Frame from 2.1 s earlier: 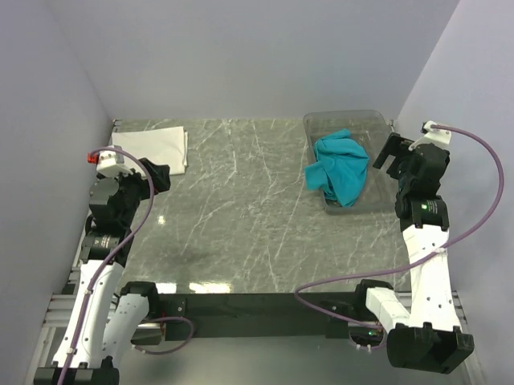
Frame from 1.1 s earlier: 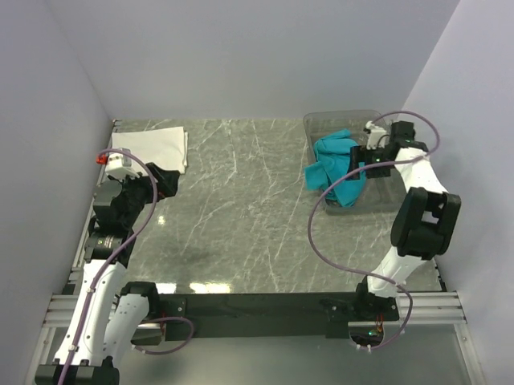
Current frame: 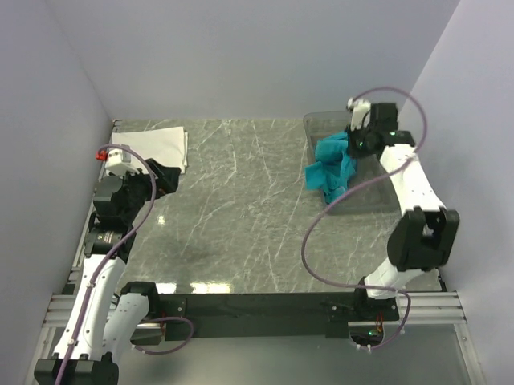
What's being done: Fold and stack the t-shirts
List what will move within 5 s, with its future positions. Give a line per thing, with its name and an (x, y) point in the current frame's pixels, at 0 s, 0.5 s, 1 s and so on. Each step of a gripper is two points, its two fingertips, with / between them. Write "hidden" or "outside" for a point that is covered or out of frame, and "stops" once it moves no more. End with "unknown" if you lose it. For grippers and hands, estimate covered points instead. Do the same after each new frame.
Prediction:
teal t-shirt: (332, 166) (296, 145) (279, 178) (262, 211) (258, 219) (248, 217) (233, 219) (236, 234) stops
robot's left gripper: (155, 174)/(179, 168) (156, 170)/(180, 167) (178, 170)/(196, 183) (194, 172)/(208, 190) (232, 163)/(246, 185) (228, 166)/(228, 166) (213, 159)/(223, 169) (177, 174)/(205, 184) (185, 207)/(212, 205) (188, 226)/(205, 217) (201, 227)/(210, 222)
robot's right gripper: (347, 153)/(347, 153) (300, 97)/(300, 97) (274, 113)/(274, 113) (257, 149)/(257, 149) (251, 166)/(251, 166) (251, 165)/(251, 165) (239, 148)/(239, 148) (262, 192)/(274, 173) (265, 225)/(269, 204) (257, 232)/(263, 218) (260, 221)/(260, 221)

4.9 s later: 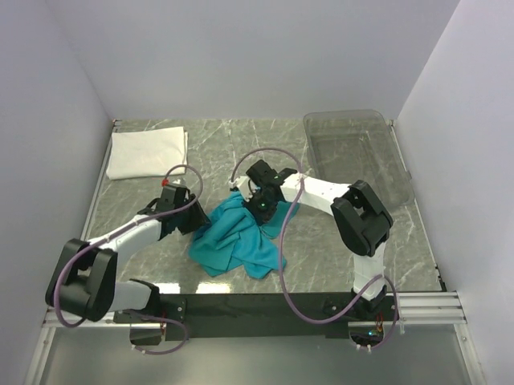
teal t-shirt: (240, 234) (239, 229) (233, 197) (221, 167) (236, 201) (252, 243) (246, 254) (245, 254) (245, 254) (248, 241) (235, 191)
robot's left gripper: (200, 226)/(210, 221) (206, 220)/(206, 220) (188, 181)/(188, 181) (151, 143)/(151, 143) (176, 166)/(176, 166) (220, 241)/(220, 241) (218, 251)/(235, 252) (193, 244)/(213, 237) (208, 240)/(214, 238) (199, 218)/(199, 218) (136, 153)/(136, 153)
robot's right gripper: (259, 223)/(259, 223) (279, 171)/(279, 171) (288, 144)/(288, 144) (306, 106)/(306, 106) (326, 132)/(326, 132) (311, 206)/(311, 206) (311, 221)/(311, 221) (311, 220)/(311, 220) (311, 221)/(311, 221) (311, 208)/(311, 208) (329, 123)/(329, 123)

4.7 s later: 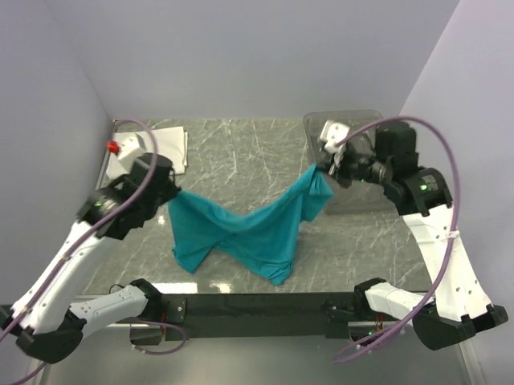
teal t-shirt: (251, 229) (221, 157) (236, 188) (247, 220) (237, 242) (235, 228) (236, 218) (238, 215) stops
robot's left gripper: (172, 183)/(172, 183) (64, 124)/(64, 124) (33, 86)/(33, 86) (132, 136)/(132, 136) (145, 189)/(145, 189) (151, 169)/(151, 169) (152, 162)/(152, 162) (145, 159)/(156, 147) (141, 175)/(155, 160) (157, 239)/(166, 223) (168, 262)/(172, 252)
robot's right gripper: (315, 165)/(315, 165) (360, 81)/(360, 81) (414, 67)/(414, 67) (303, 123)/(303, 123) (267, 154)/(267, 154) (264, 135)/(264, 135) (268, 133)/(268, 133) (261, 130)/(275, 119) (279, 200)/(278, 181) (306, 270)/(301, 253) (303, 258)/(302, 252)

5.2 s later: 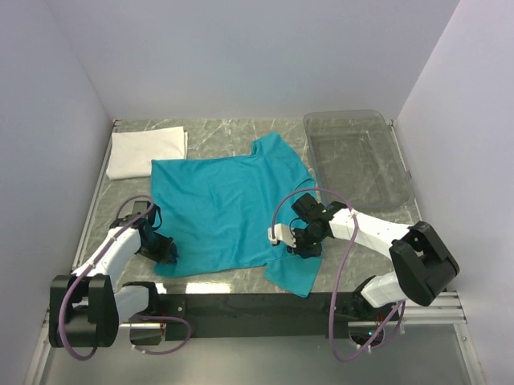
teal t-shirt: (239, 214) (241, 219) (243, 224) (245, 229) stops
robot's left gripper: (174, 260)/(176, 257) (177, 261)/(177, 261) (171, 251)/(185, 231) (155, 192)/(167, 179) (147, 182)/(162, 168) (148, 183)/(162, 169) (148, 187)/(163, 173) (148, 186)/(163, 172) (148, 186)/(163, 173) (145, 181)/(158, 169) (149, 180)/(159, 171)
robot's right gripper: (303, 257)/(303, 256) (315, 267)/(315, 267) (307, 244)/(305, 229) (270, 151)/(278, 145) (275, 139)/(286, 133) (274, 146)/(285, 135) (278, 147)/(284, 140) (278, 151)/(281, 146) (278, 151)/(278, 151) (279, 141)/(279, 141) (277, 135)/(277, 135)

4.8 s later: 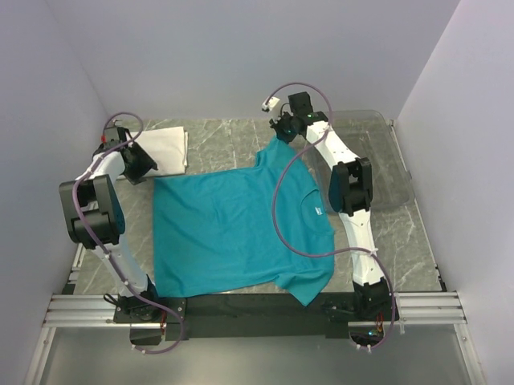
teal t-shirt: (245, 229) (244, 228) (244, 227) (242, 224) (239, 214) (239, 221) (239, 225) (239, 228) stops
robot's left gripper: (146, 179)/(157, 169) (151, 181)/(160, 173) (155, 181)/(157, 179) (149, 169)/(149, 169) (149, 171)/(149, 171) (148, 169)/(148, 169) (149, 177)/(149, 177) (151, 187)/(151, 187) (153, 193)/(153, 193) stops
robot's right gripper: (278, 138)/(278, 138) (277, 135)/(277, 135) (277, 138)/(277, 138) (283, 136)/(283, 136) (290, 132)/(290, 132) (294, 158)/(294, 158) (295, 164)/(295, 164) (298, 175)/(298, 175) (299, 190)/(299, 190) (298, 194)/(298, 194) (300, 199)/(300, 199)

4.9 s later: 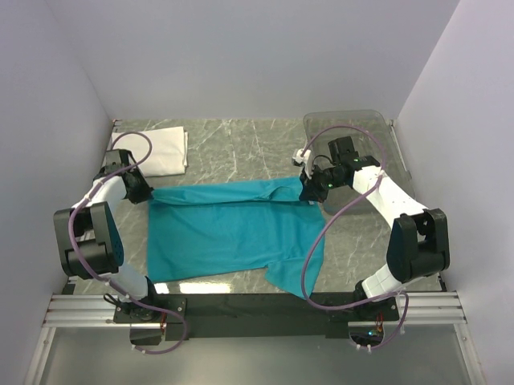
robot's left gripper: (152, 196)/(152, 196) (145, 201)/(151, 197) (141, 204)/(153, 196) (143, 203)/(154, 196) (138, 191)/(155, 177) (156, 225)/(169, 211) stops
robot's right gripper: (300, 198)/(300, 198) (300, 200)/(300, 200) (299, 201)/(299, 201) (299, 210)/(299, 207) (303, 227)/(300, 210) (297, 228)/(298, 215) (281, 211)/(282, 199) (282, 205)/(282, 203) (277, 202)/(277, 202) (279, 225)/(278, 219) (267, 216)/(268, 208)

